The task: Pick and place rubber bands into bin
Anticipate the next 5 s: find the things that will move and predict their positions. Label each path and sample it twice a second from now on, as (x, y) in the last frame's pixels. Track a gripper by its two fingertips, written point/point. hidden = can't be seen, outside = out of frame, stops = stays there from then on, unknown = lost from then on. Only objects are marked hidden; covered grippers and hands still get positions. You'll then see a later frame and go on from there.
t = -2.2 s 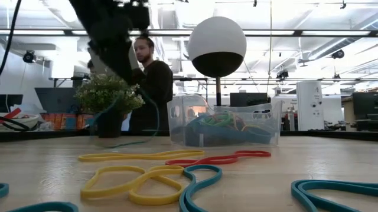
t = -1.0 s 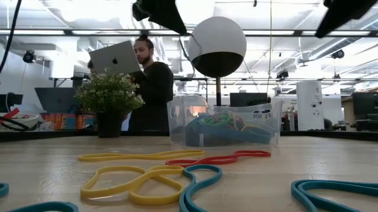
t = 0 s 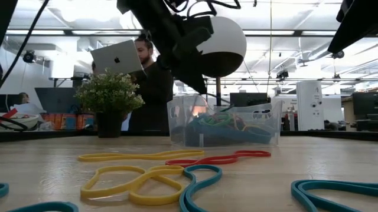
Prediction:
teal rubber band: (207, 108) (207, 113) (207, 119) stops
red rubber band: (219, 158) (219, 158) (219, 158) (219, 158) (219, 158) (219, 158) (219, 158) (219, 158) (219, 158) (219, 158) (227, 159)
robot's left gripper: (202, 89)/(202, 89) (205, 79)/(209, 76) (170, 7)/outside outside outside outside outside outside outside outside outside
robot's right gripper: (333, 49)/(332, 52) (334, 48)/(332, 51) (323, 3)/(316, 9) (263, 49)/(257, 53) (230, 102)/(223, 104) (213, 123)/(203, 125) (215, 137)/(206, 136) (224, 150)/(214, 147) (232, 160)/(221, 157) (246, 167)/(241, 165) (254, 161)/(254, 161)

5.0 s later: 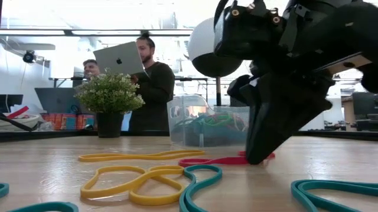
red rubber band: (227, 159) (246, 81) (230, 69) (229, 98) (235, 111) (241, 122) stops
robot's right gripper: (254, 161)/(254, 161) (228, 71)/(228, 71) (224, 58)/(224, 58) (228, 86)/(228, 86) (231, 97)/(231, 97) (229, 85)/(229, 84) (245, 21)/(241, 27) outside/(260, 6) outside/(265, 2) outside/(265, 2) outside/(263, 3)

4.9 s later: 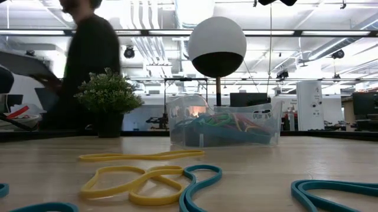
teal rubber band: hidden hidden (93, 42) (176, 47) (212, 68) (212, 100) (213, 119) stops
robot's left gripper: outside outside (103, 36)/(102, 36) (187, 33)/(187, 33) (202, 66)/(202, 66) (202, 85)/(203, 84) (202, 70)/(206, 65) outside outside outside outside
robot's right gripper: outside/(263, 3) outside/(265, 2) outside/(288, 2) (343, 3)/(336, 10) (357, 17)/(350, 23) (358, 22)/(350, 27) (344, 29)/(338, 33) (296, 6)/(291, 11) outside (367, 33)/(348, 46) (339, 161)/(317, 161)

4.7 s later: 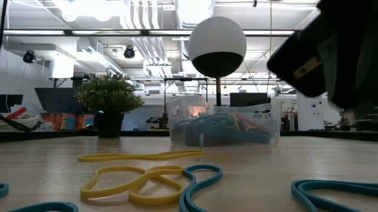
teal rubber band: (337, 194) (337, 194) (337, 194) (337, 194) (337, 194) (337, 194) (331, 174) (289, 79) (255, 33) (239, 62) (232, 85)
robot's right gripper: (361, 92)/(341, 100) (345, 171)/(311, 168) (313, 130)/(286, 134) (343, 177)/(305, 170) outside/(318, 210) outside (359, 196)/(359, 196) (282, 41)/(282, 41) (246, 15)/(246, 15) (236, 52)/(236, 52) (233, 70)/(233, 70)

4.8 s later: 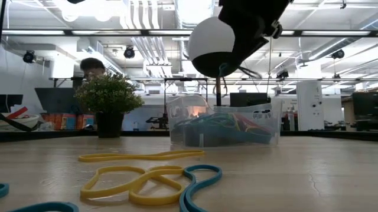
teal rubber band: (234, 78) (229, 96) (225, 113) (223, 120) stops
yellow rubber band: (141, 155) (141, 155) (141, 155) (141, 155) (141, 155) (141, 155) (138, 155) (134, 155) (130, 138) (157, 74) (179, 56)
robot's left gripper: outside outside outside (103, 67)/(97, 58) (113, 114)/(106, 111) (140, 133)/(135, 133) (127, 157)/(121, 159) (105, 162)/(105, 162) (119, 122)/(119, 122) (152, 46)/(152, 46) (174, 38)/(174, 38)
robot's right gripper: (233, 65)/(233, 65) (235, 86)/(235, 86) (221, 76)/(225, 76) (223, 19)/(223, 24) outside outside outside outside outside outside outside

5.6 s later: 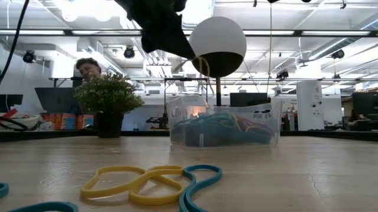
yellow rubber band: (197, 74) (204, 102) (206, 107) (207, 110) (208, 113) stops
teal rubber band: (200, 190) (200, 190) (200, 190) (200, 190) (200, 190) (200, 190) (200, 190) (213, 189) (237, 187) (259, 183) (269, 168)
robot's left gripper: (191, 55)/(191, 55) (199, 89)/(199, 89) (202, 86)/(204, 84) (193, 61)/(195, 50) outside outside outside outside outside outside outside
robot's right gripper: outside/(269, 1) outside/(271, 8) (279, 6)/(274, 16) outside (256, 44)/(237, 57) (206, 127)/(194, 129) (210, 155)/(206, 153) (206, 157)/(203, 155) (216, 183)/(214, 181) (231, 178)/(231, 178) (236, 95)/(236, 95)

